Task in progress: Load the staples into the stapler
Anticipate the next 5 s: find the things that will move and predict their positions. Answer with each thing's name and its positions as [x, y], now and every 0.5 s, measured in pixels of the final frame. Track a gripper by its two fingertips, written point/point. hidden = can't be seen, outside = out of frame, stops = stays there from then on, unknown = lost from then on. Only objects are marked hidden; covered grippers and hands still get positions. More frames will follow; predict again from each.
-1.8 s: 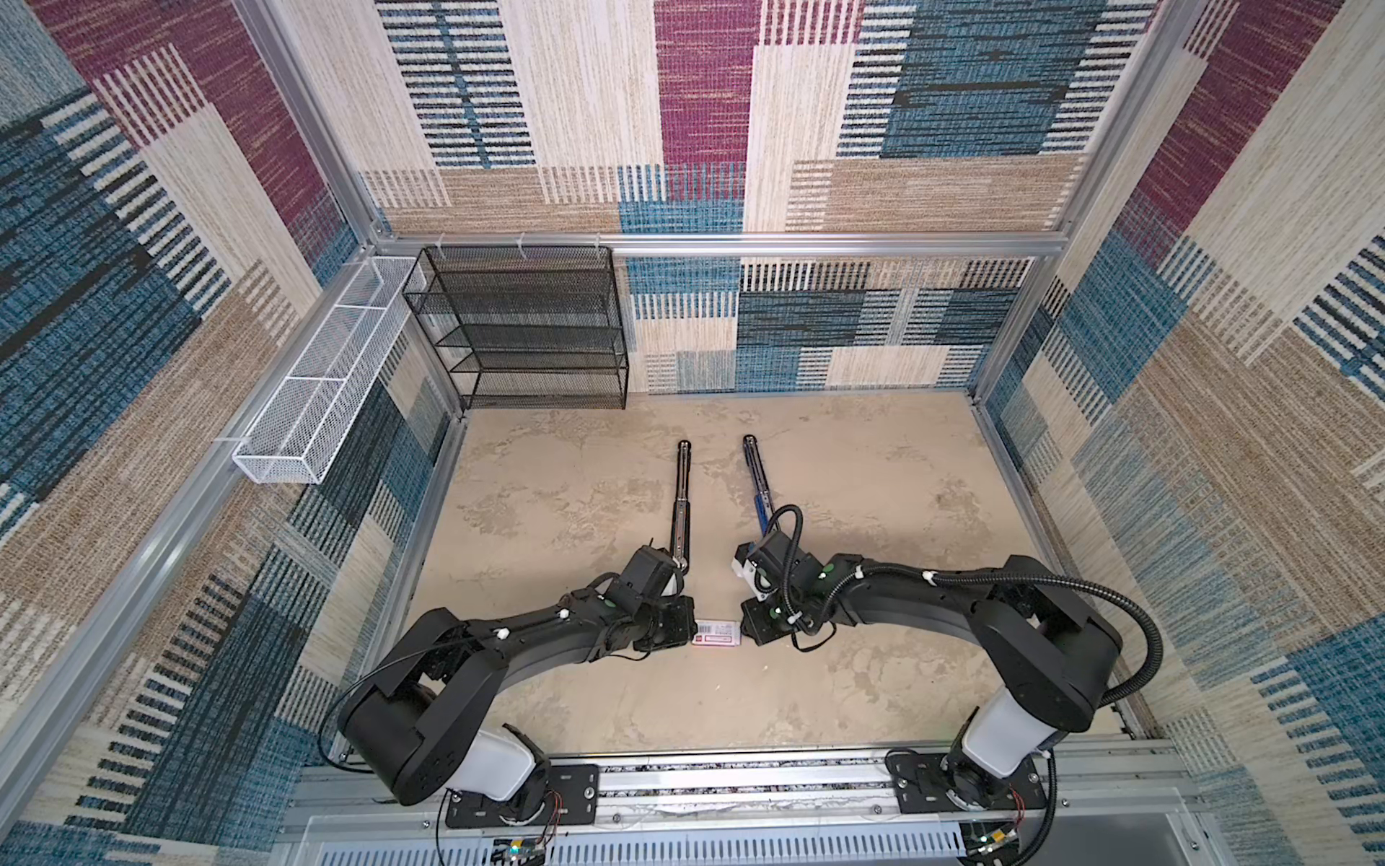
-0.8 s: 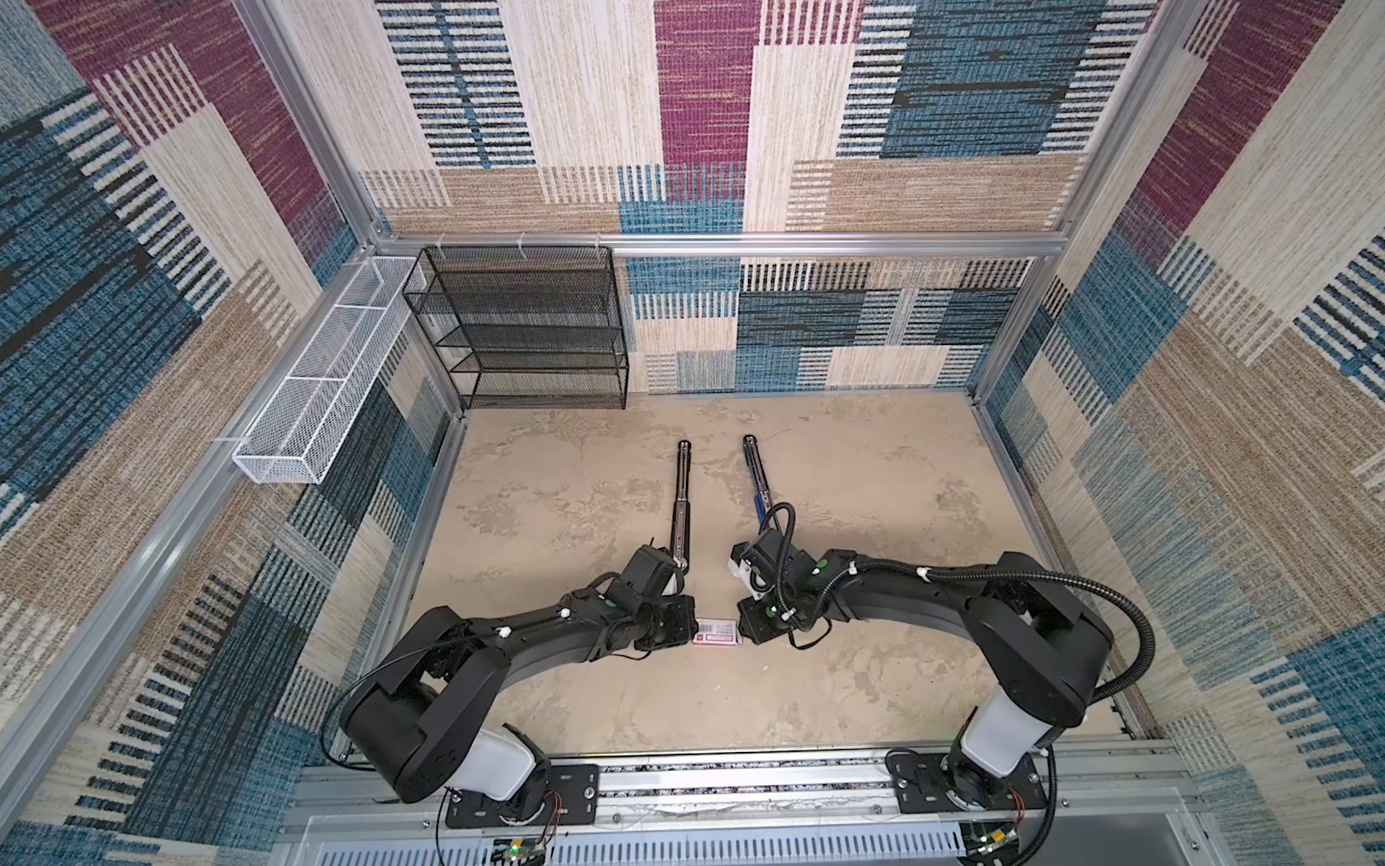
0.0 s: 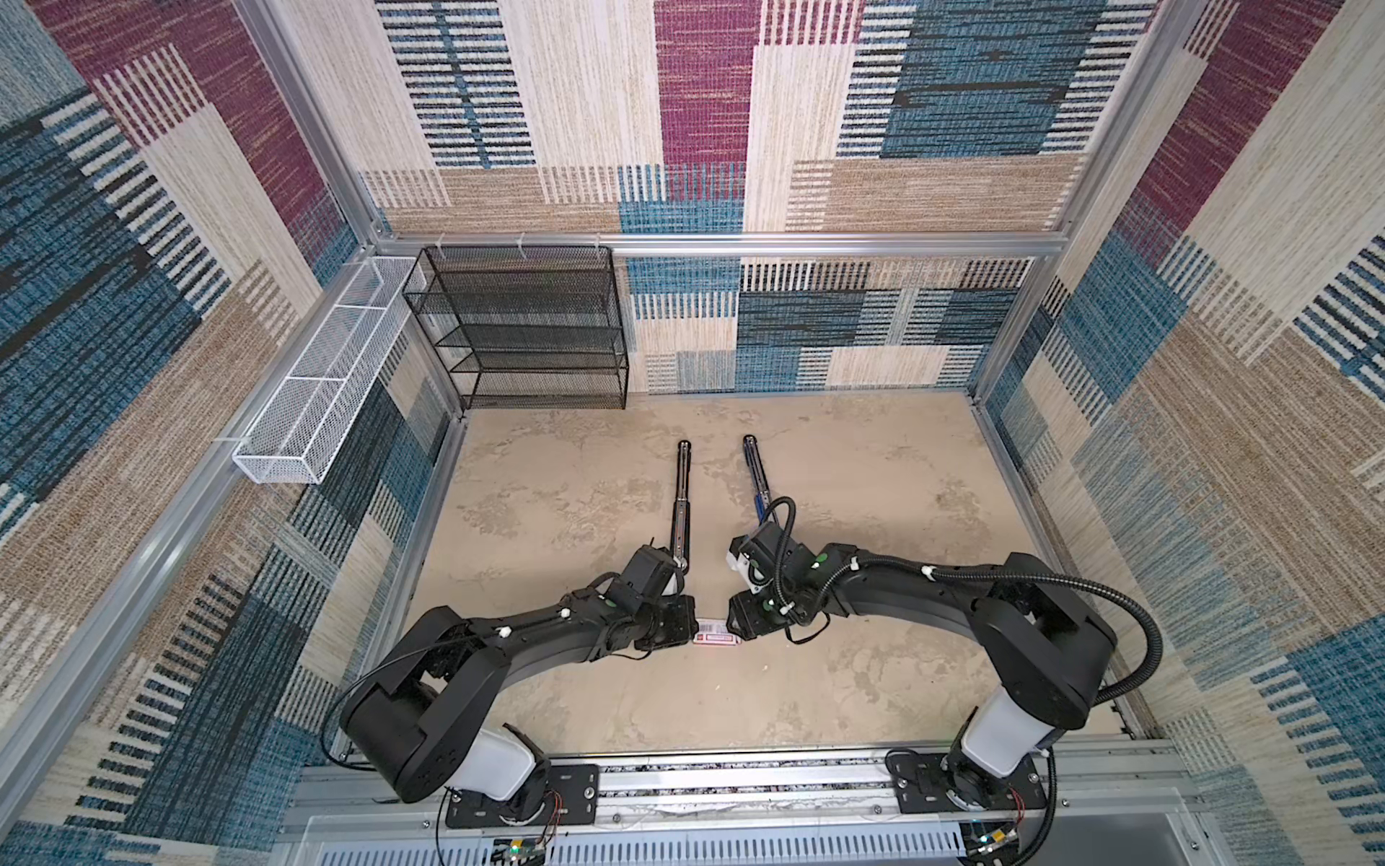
red and white staple box: [716, 632] [716, 632] [714, 634] [716, 634] [725, 625] [729, 624] [731, 622] [733, 621] stops
robot's left gripper: [695, 628]/[696, 628] [695, 629]/[695, 629] [691, 630]/[698, 628] [696, 630]/[697, 630] [696, 632]/[697, 631] [697, 629]/[710, 626] [710, 625]/[715, 624] stops
robot's right gripper: [729, 628]/[752, 620] [744, 633]/[750, 631] [745, 633]/[747, 632] [746, 632]/[746, 632] [760, 624]/[760, 624] [762, 623]/[763, 623] [761, 623]/[762, 623] [767, 623]/[767, 623] stops

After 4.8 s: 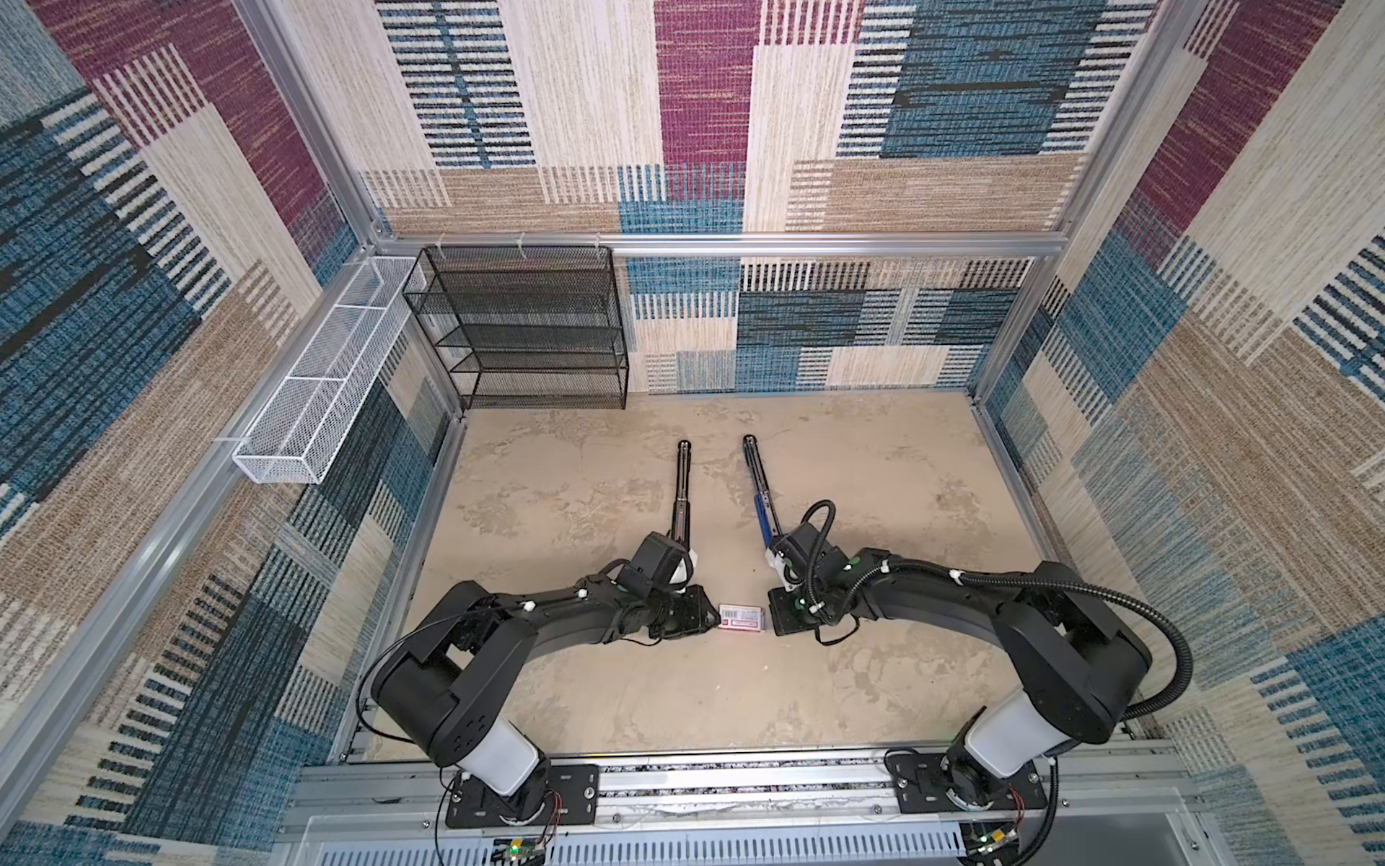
robot's left gripper: [707, 623]/[719, 620] [720, 616]/[720, 616] [716, 620]/[717, 620] [714, 613]/[728, 610] [727, 611]/[729, 611] [724, 614]/[724, 614] [715, 617]/[716, 616] [694, 617]/[695, 617] [686, 619]/[686, 619] stops

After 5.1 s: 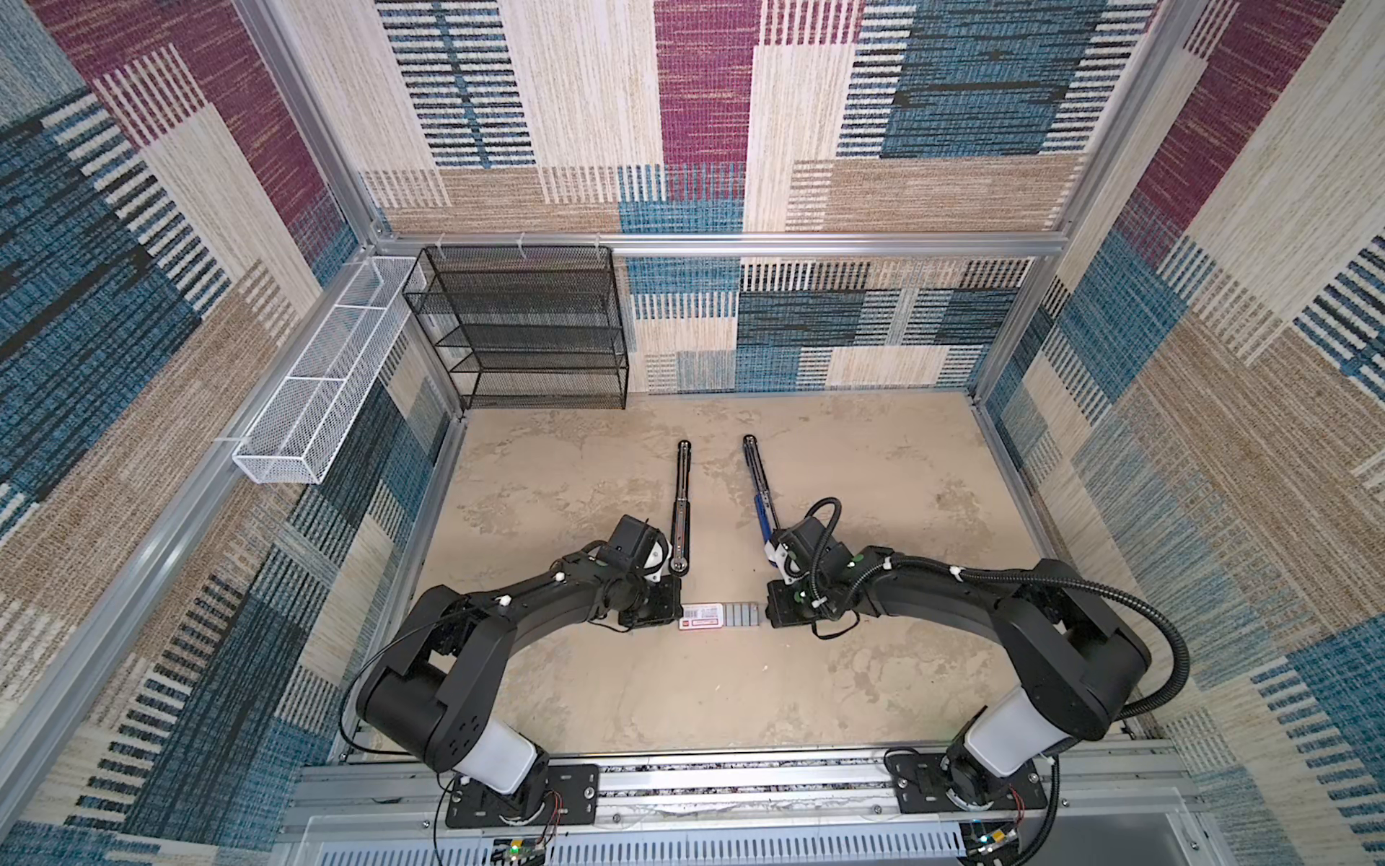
red and white staple box: [723, 615] [716, 620] [709, 624] [701, 632] stops
silver staple strip: [755, 615] [750, 618] [746, 621] [737, 627] [737, 628] [736, 631] [725, 636] stops
robot's left gripper: [681, 614]/[681, 614] [676, 613]/[686, 611] [668, 605]/[680, 604] [669, 607]/[683, 604] [692, 657]/[707, 656] [673, 649]/[687, 649] [659, 633]/[672, 632] [668, 630]/[681, 628] [703, 630]/[716, 630] [728, 638]/[736, 639] [724, 637]/[734, 638]
robot's right gripper: [768, 614]/[768, 614] [764, 612]/[772, 612] [761, 622]/[764, 622] [741, 633]/[750, 632] [749, 612]/[764, 611] [749, 626]/[758, 625] [727, 633]/[735, 632] [727, 628]/[738, 626] [736, 635]/[745, 633] [751, 629]/[761, 628] [759, 627]/[768, 626]

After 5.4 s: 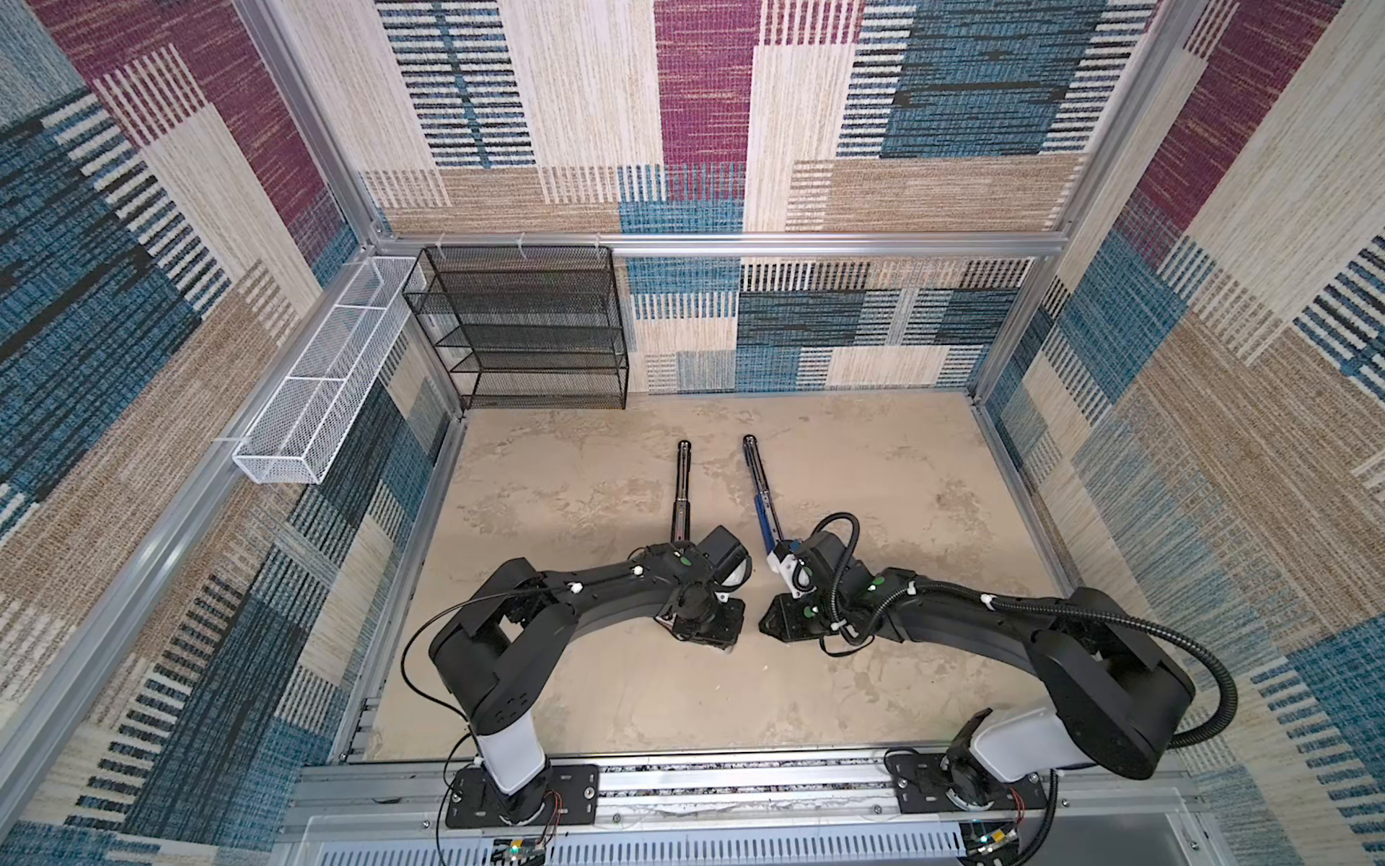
silver staple strip: [727, 641] [729, 641] [727, 638] [724, 635] [721, 637] [721, 636] [723, 634] [723, 634] [725, 630] [723, 605] [732, 545]
robot's left gripper: [726, 641]/[734, 642] [729, 640]/[735, 641] [729, 637]/[729, 637] [729, 628]/[730, 629] [723, 637]/[726, 637] [721, 637]/[729, 639] [722, 635]/[731, 638] [723, 638]/[728, 639] [725, 634]/[726, 634] [718, 602]/[719, 602] [727, 531]/[728, 531]
robot's right gripper: [761, 628]/[770, 627] [762, 629]/[772, 628] [763, 628]/[773, 628] [764, 627]/[774, 626] [763, 625]/[773, 624] [765, 625]/[774, 625] [766, 626]/[775, 626] [765, 625]/[774, 624] [765, 623]/[774, 622] [773, 578]/[783, 578] [771, 513]/[775, 514]

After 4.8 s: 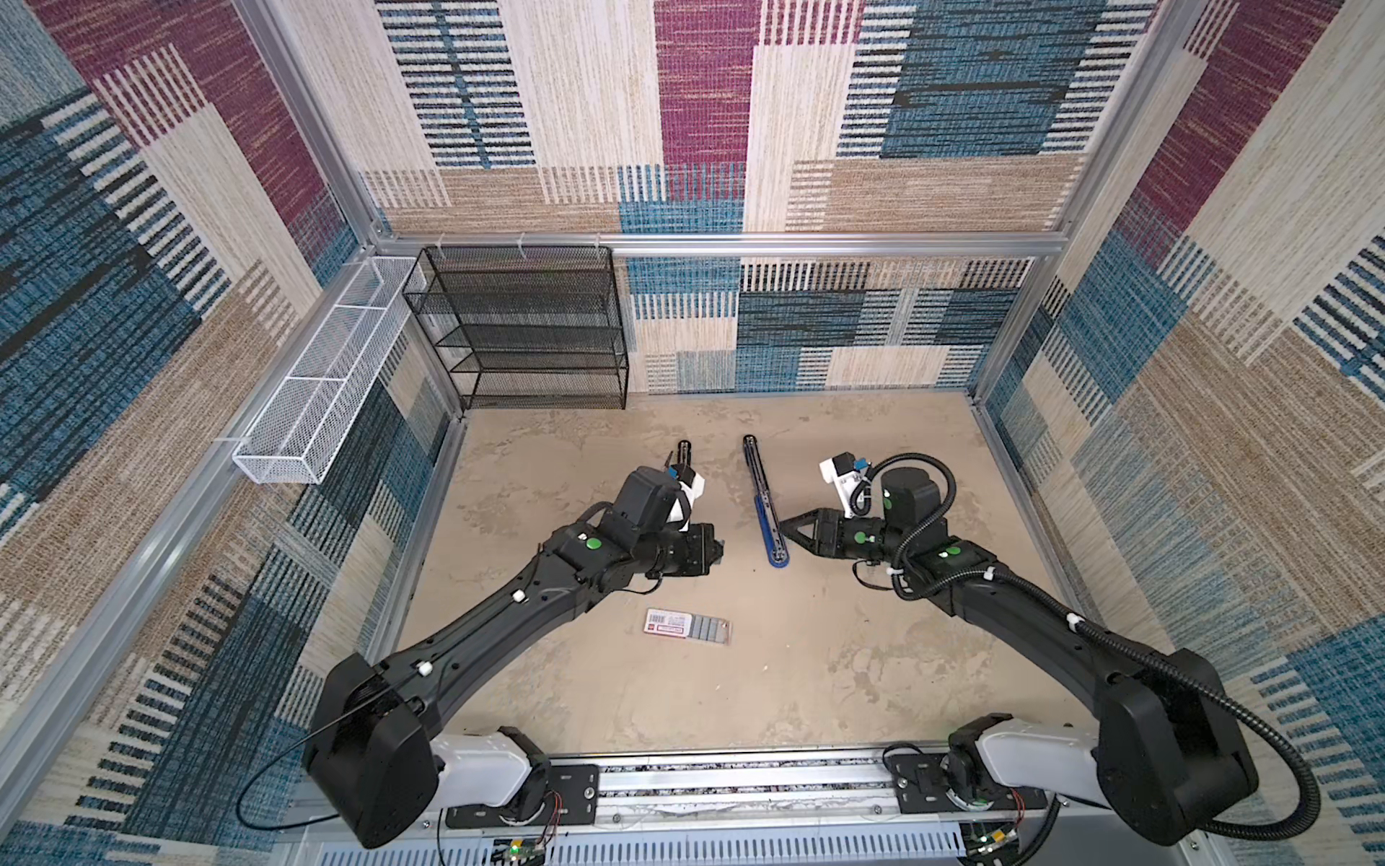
silver staple strip: [723, 556] [747, 528] [760, 519] [767, 518] [767, 518] [766, 519] [764, 520] [769, 494] [775, 476] [775, 488] [767, 495]
robot's left gripper: [721, 551]/[721, 551] [743, 525]/[744, 525] [758, 519]/[758, 519] [763, 516]/[764, 516] [765, 517]/[765, 517] [765, 516]/[765, 516] [752, 517]/[757, 516] [686, 536]/[701, 532] [696, 561]/[716, 557] stops
robot's right gripper: [778, 527]/[787, 528] [769, 507]/[768, 506] [772, 503]/[768, 502] [770, 506]/[766, 504] [767, 507]/[765, 506] [766, 506]/[765, 505] [766, 503]/[765, 502] [767, 479]/[768, 479] [777, 467]/[781, 467] [777, 476]/[783, 476] [768, 482]/[773, 482]

